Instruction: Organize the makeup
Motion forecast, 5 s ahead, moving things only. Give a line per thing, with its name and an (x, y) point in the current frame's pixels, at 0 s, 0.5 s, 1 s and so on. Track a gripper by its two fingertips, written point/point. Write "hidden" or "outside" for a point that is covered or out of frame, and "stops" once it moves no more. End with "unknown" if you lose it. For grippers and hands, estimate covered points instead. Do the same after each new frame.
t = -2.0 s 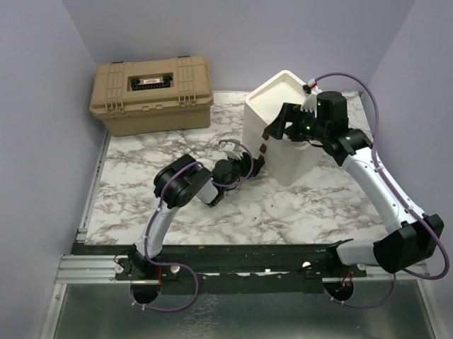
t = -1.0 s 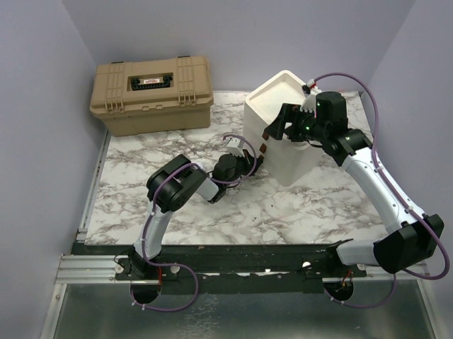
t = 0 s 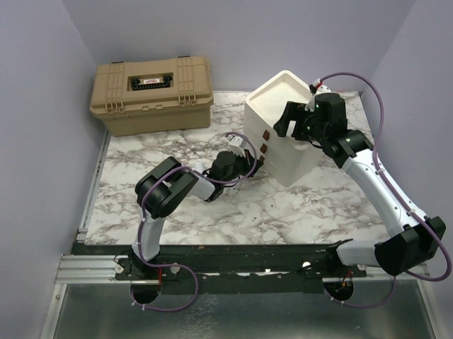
cream drawer with brown handle: (278, 150) (274, 154) (270, 157) (265, 162) (261, 166) (259, 168) stops
robot's left gripper: (263, 162)/(263, 162) (258, 167)/(258, 167) (253, 171)/(253, 171) (247, 175)/(247, 175) (243, 179)/(243, 179) (238, 182)/(239, 183) (229, 173)/(241, 178) (195, 168)/(212, 166) (158, 182)/(175, 172) (143, 187)/(161, 175) (140, 188)/(157, 176)
robot's right gripper: (276, 126)/(298, 128) (277, 124)/(299, 128) (276, 122)/(297, 127) (275, 120)/(296, 125) (274, 120)/(295, 125) (272, 121)/(292, 125) (270, 123)/(290, 126) (267, 127)/(283, 124) (220, 144)/(234, 136) (199, 169)/(216, 160) (192, 178)/(208, 171)

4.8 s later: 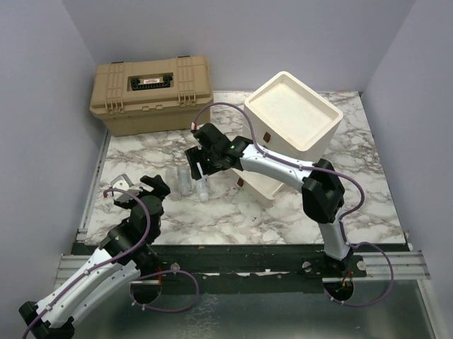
white cosmetic bottle: (202, 182) (202, 182) (202, 182) (205, 181) (208, 178) (214, 170) (230, 163) (249, 165) (260, 169) (263, 173) (264, 174)
robot's left gripper: (141, 188)/(158, 176) (139, 189)/(157, 176) (140, 190)/(159, 177) (141, 191)/(159, 178) (144, 193)/(162, 181) (146, 194)/(165, 181) (148, 193)/(168, 181) (153, 192)/(174, 181) (157, 190)/(179, 181) stops
robot's right gripper: (193, 176)/(209, 169) (193, 183)/(210, 177) (195, 186)/(210, 181) (199, 186)/(209, 182) (201, 185)/(210, 182) (201, 173)/(211, 168) (225, 166)/(234, 161) (246, 168)/(256, 162) (255, 170)/(264, 164) (259, 177)/(267, 170) (260, 176)/(272, 168)

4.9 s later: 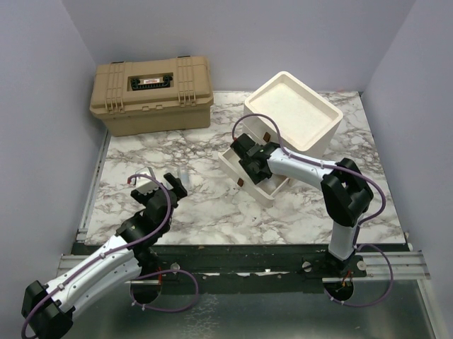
clear bottle with bluish label: (184, 181) (184, 181) (184, 181) (184, 181) (184, 181) (184, 181) (184, 181) (187, 180) (195, 180) (201, 176) (210, 168)
robot's left gripper: (157, 189)/(178, 179) (156, 188)/(177, 179) (160, 183)/(180, 172) (154, 182)/(173, 168) (152, 185)/(167, 168) (153, 184)/(168, 168) (148, 181)/(165, 165) (148, 181)/(164, 165) (148, 184)/(165, 168) (149, 187)/(164, 170) (149, 188)/(164, 171)
robot's right gripper: (261, 177)/(272, 169) (260, 170)/(270, 163) (239, 154)/(254, 148) (216, 156)/(231, 153) (184, 168)/(198, 166) (178, 175)/(192, 173) (179, 181)/(191, 179) (185, 182)/(195, 180) (194, 183)/(203, 180) (198, 178)/(207, 174) (204, 164)/(213, 160)

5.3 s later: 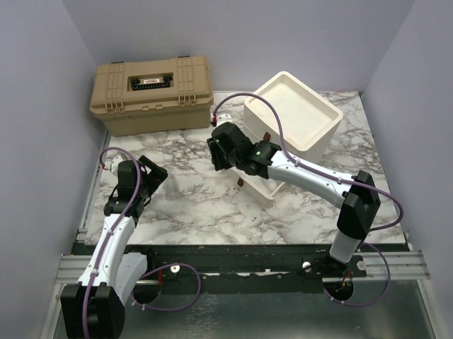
clear bottle with bluish label: (219, 165) (234, 163) (256, 159) (253, 164) (253, 167) (253, 168) stops
robot's left gripper: (149, 187)/(164, 170) (150, 185)/(165, 168) (151, 184)/(165, 167) (151, 185)/(165, 168) (152, 187)/(166, 170) (152, 186)/(166, 169) (153, 187)/(167, 171) (155, 188)/(169, 172) (157, 191)/(170, 177) (166, 194)/(179, 184) (177, 190)/(184, 186)
robot's right gripper: (214, 160)/(224, 155) (228, 156)/(238, 152) (252, 155)/(262, 152) (249, 162)/(259, 159) (250, 164)/(259, 160) (250, 166)/(258, 162) (248, 166)/(258, 161) (249, 166)/(259, 161) (229, 159)/(241, 156) (222, 160)/(233, 158) (221, 161)/(232, 158)

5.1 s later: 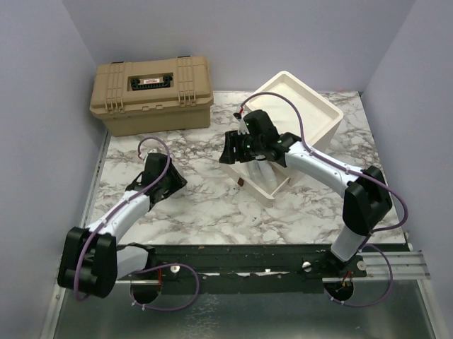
clear plastic bottle: (178, 181) (200, 158) (217, 153) (224, 153) (232, 153) (242, 156) (247, 155) (246, 155) (246, 159) (245, 163) (243, 164)
robot's left gripper: (178, 186)/(186, 182) (203, 169)/(208, 167) (219, 166)/(224, 167) (220, 165)/(227, 165) (208, 170)/(222, 167) (199, 170)/(214, 165) (186, 169)/(204, 160) (187, 171)/(205, 163) (189, 173)/(208, 166) stops
robot's right gripper: (220, 161)/(231, 158) (212, 161)/(222, 159) (211, 158)/(219, 157) (214, 156)/(219, 156) (224, 154)/(232, 153) (238, 154)/(248, 152) (240, 151)/(249, 149) (239, 151)/(249, 149) (241, 160)/(250, 156) (239, 160)/(247, 155) (237, 163)/(246, 158)

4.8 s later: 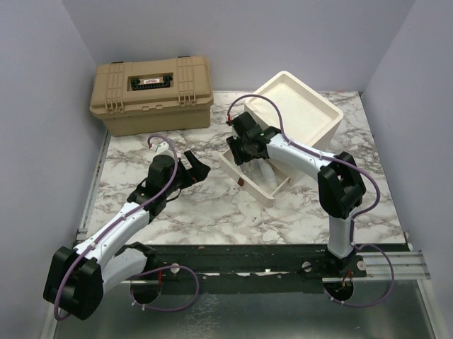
cream drawer with brown handle: (258, 169) (258, 169) (258, 169) (258, 169) (259, 168) (260, 168) (263, 165) (271, 158) (280, 150) stops
white cosmetic bottle: (267, 174) (268, 173) (269, 172) (269, 172) (269, 172) (270, 172) (272, 169) (279, 164) hidden hidden hidden
clear bottle with bluish label: (256, 169) (256, 169) (257, 169) (257, 169) (257, 168) (258, 168) (260, 166) (267, 160) hidden hidden hidden
clear plastic bottle: (243, 163) (244, 165) (245, 165) (245, 165) (245, 165) (246, 164) (248, 162) (256, 157) hidden hidden hidden
robot's left gripper: (191, 175)/(209, 168) (192, 175)/(211, 168) (199, 176)/(216, 170) (217, 177)/(231, 172) (226, 179)/(240, 177) (234, 183)/(245, 184) (242, 177)/(250, 177) (254, 166)/(257, 166) (265, 159)/(267, 158) (261, 172)/(272, 173) (240, 159)/(259, 162)
robot's right gripper: (238, 161)/(246, 156) (236, 163)/(247, 158) (234, 149)/(246, 144) (262, 116)/(286, 114) (265, 125)/(287, 124) (258, 128)/(278, 126) (257, 128)/(276, 126) (257, 127)/(275, 126) (257, 125)/(276, 125) (259, 124)/(278, 123) (305, 109)/(329, 114)

